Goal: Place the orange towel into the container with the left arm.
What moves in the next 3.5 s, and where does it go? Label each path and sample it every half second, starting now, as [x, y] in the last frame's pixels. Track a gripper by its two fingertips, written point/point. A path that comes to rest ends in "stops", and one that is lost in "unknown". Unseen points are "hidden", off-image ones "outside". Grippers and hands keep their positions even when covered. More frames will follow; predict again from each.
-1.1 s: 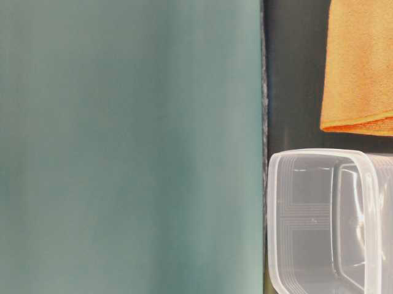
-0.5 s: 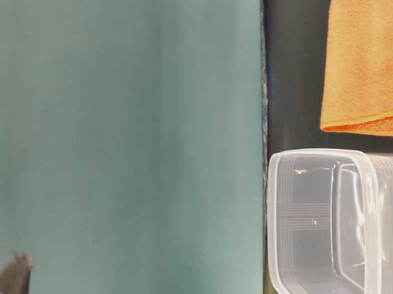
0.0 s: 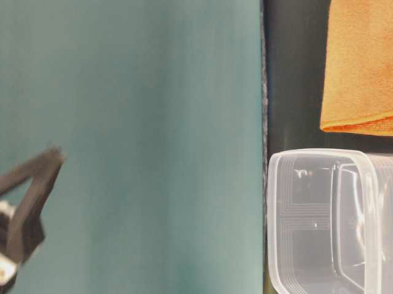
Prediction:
orange towel: [365, 61] [365, 61] [365, 61] [367, 61] [360, 62] [250, 85] [172, 184] [201, 226]
black robot gripper: [63, 154]/[55, 148] [186, 68]/[183, 54] [368, 45]/[367, 35] [392, 45]/[392, 23] [369, 47]/[368, 32] [224, 74]/[221, 69] [153, 189]/[149, 182] [183, 232]/[179, 224]

